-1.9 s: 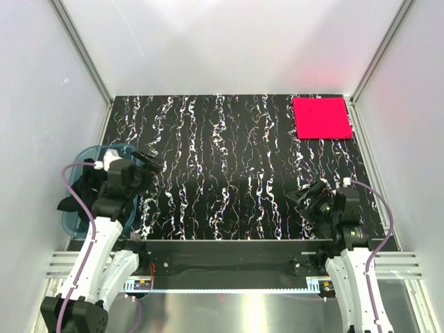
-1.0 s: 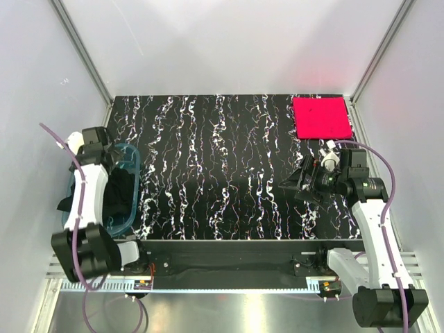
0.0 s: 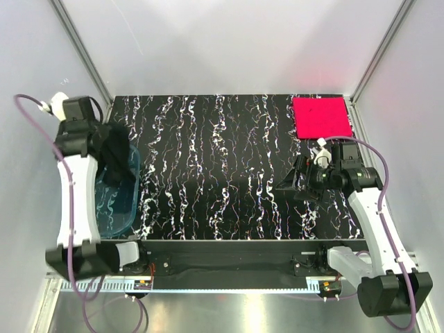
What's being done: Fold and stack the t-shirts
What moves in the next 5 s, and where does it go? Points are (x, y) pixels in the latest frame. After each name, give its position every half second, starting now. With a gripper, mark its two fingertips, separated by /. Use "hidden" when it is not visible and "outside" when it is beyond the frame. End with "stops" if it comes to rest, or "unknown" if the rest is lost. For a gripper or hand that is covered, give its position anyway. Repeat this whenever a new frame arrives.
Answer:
black t-shirt: (111, 154) (179, 164) (208, 197) (210, 200) (211, 197) (232, 152) (288, 139) (279, 170) (255, 182) (243, 189) (243, 189)
robot's left gripper: (98, 133)/(98, 133) (137, 118)/(154, 108) (144, 175)/(161, 165) (137, 194)/(151, 185) (140, 209)/(155, 200) (147, 198)/(161, 189) (150, 190)/(165, 182) (148, 192)/(163, 184) (152, 191)/(170, 184) (199, 191)/(215, 191) (221, 174)/(239, 174)
robot's right gripper: (278, 187)/(294, 196) (277, 180)/(294, 190) (238, 206)/(255, 206) (199, 220)/(208, 218) (199, 215)/(201, 215) (265, 115)/(265, 115) (334, 85)/(334, 85) (230, 168)/(232, 170) (247, 131)/(261, 142) (297, 145)/(309, 155) (297, 149)/(308, 159)

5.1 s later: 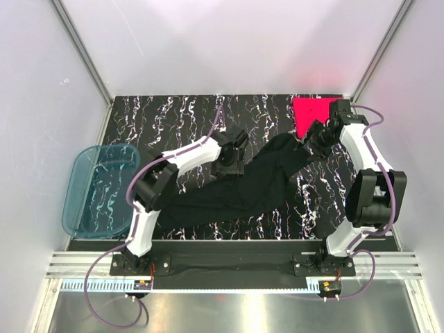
black t-shirt: (243, 189) (241, 189) (241, 189) (241, 189) (241, 190) (239, 198) stops
robot's left gripper: (222, 176)/(238, 177) (225, 177)/(227, 177) (216, 173)/(216, 173) (204, 197)/(204, 197) (202, 206)/(202, 206) (188, 229)/(201, 229) (184, 236)/(200, 235) (187, 237)/(205, 236) (191, 238)/(203, 236) (193, 236)/(193, 236) (179, 220)/(179, 220)
robot's right gripper: (297, 149)/(308, 159) (297, 152)/(309, 162) (299, 150)/(311, 159) (304, 151)/(315, 158) (311, 157)/(311, 157) (306, 176)/(306, 176) (305, 180)/(305, 180) (305, 180)/(305, 180) (305, 180)/(305, 180) (305, 180)/(305, 180) (291, 179)/(298, 182)

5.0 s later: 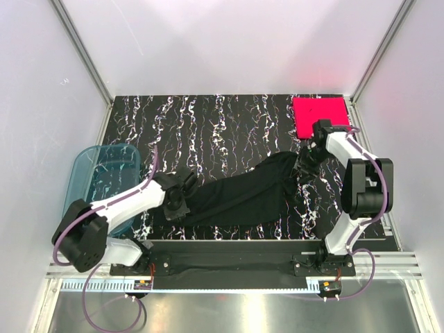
black t-shirt: (239, 196) (240, 194) (240, 194) (240, 194) (240, 194) (240, 194) (240, 194) (244, 166) (237, 118) (229, 76) (239, 53)
robot's left gripper: (179, 219)/(179, 219) (180, 215)/(180, 215) (180, 215)/(180, 215) (181, 213)/(181, 213) (180, 213)/(180, 213) (180, 212)/(180, 212) (182, 204)/(182, 204) (171, 145)/(171, 145) (137, 79)/(137, 79) (137, 28)/(137, 28) (122, 11)/(122, 11)
robot's right gripper: (291, 178)/(298, 182) (294, 173)/(303, 182) (308, 178)/(314, 184) (310, 184)/(317, 190) (309, 186)/(315, 192) (309, 185)/(312, 187) (314, 178)/(314, 178) (353, 104)/(353, 104) (380, 57)/(380, 57) (362, 27)/(362, 27) (387, 1)/(387, 1)

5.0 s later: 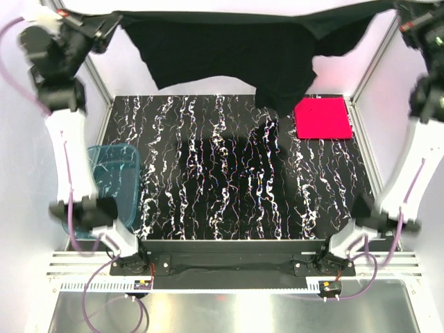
black t-shirt: (239, 51) (267, 131) (235, 137) (234, 67) (276, 115) (247, 163) (238, 183) (248, 127) (250, 102) (254, 163) (243, 186)
robot's left gripper: (116, 13)/(116, 13) (70, 56)/(70, 56) (110, 51)/(110, 51) (125, 32)/(125, 32) (80, 84)/(80, 84) (101, 90)/(101, 90) (164, 126)/(164, 126) (159, 72)/(159, 72) (87, 78)/(87, 78) (112, 85)/(112, 85) (167, 131)/(167, 131)
robot's right gripper: (402, 0)/(402, 0) outside (420, 32)/(420, 32) (406, 14)/(406, 14) outside (435, 73)/(435, 73) (346, 120)/(346, 120) (382, 57)/(382, 57) outside outside (328, 128)/(328, 128)

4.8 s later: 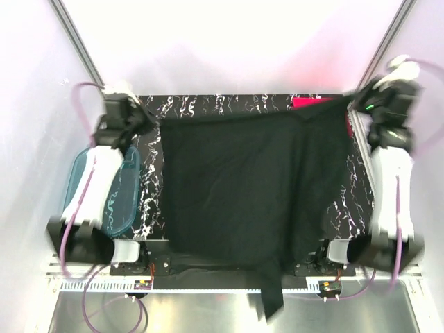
black t-shirt: (247, 189) (236, 180) (231, 169) (230, 171) (229, 173) (228, 176) stops
robot's left gripper: (159, 120)/(159, 120) (171, 121)/(171, 121) (170, 105)/(170, 105) (163, 103)/(163, 103) (163, 112)/(163, 112) (160, 123)/(160, 123) (157, 128)/(157, 128) (157, 134)/(157, 134) (156, 136)/(156, 135) (156, 140)/(158, 139) (151, 144)/(158, 139)
robot's right gripper: (354, 95)/(354, 95) (318, 108)/(318, 108) (298, 94)/(298, 94) (300, 106)/(300, 106) (296, 140)/(296, 140) (294, 152)/(294, 152) (298, 156)/(298, 156) (297, 163)/(297, 163) (298, 164)/(298, 164) (297, 161)/(297, 161) (297, 170)/(299, 170)

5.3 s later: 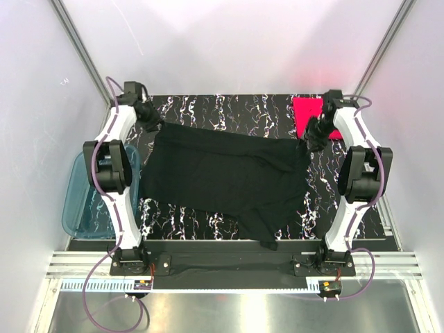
robot's left gripper: (159, 129)/(165, 125) (178, 131)/(183, 127) (175, 130)/(181, 125) (172, 129)/(183, 121) (168, 144)/(177, 139) (171, 145)/(180, 140) (173, 146)/(181, 141) (174, 147)/(182, 142) (173, 146)/(181, 141) (174, 144)/(183, 139) (182, 135)/(189, 129)
robot's right gripper: (299, 147)/(308, 153) (294, 142)/(296, 143) (292, 145)/(293, 146) (292, 136)/(299, 139) (255, 160)/(259, 161) (261, 164)/(265, 164) (262, 164)/(263, 164) (261, 159)/(261, 159) (251, 164)/(251, 164) (261, 157)/(267, 159) (293, 143)/(293, 143)

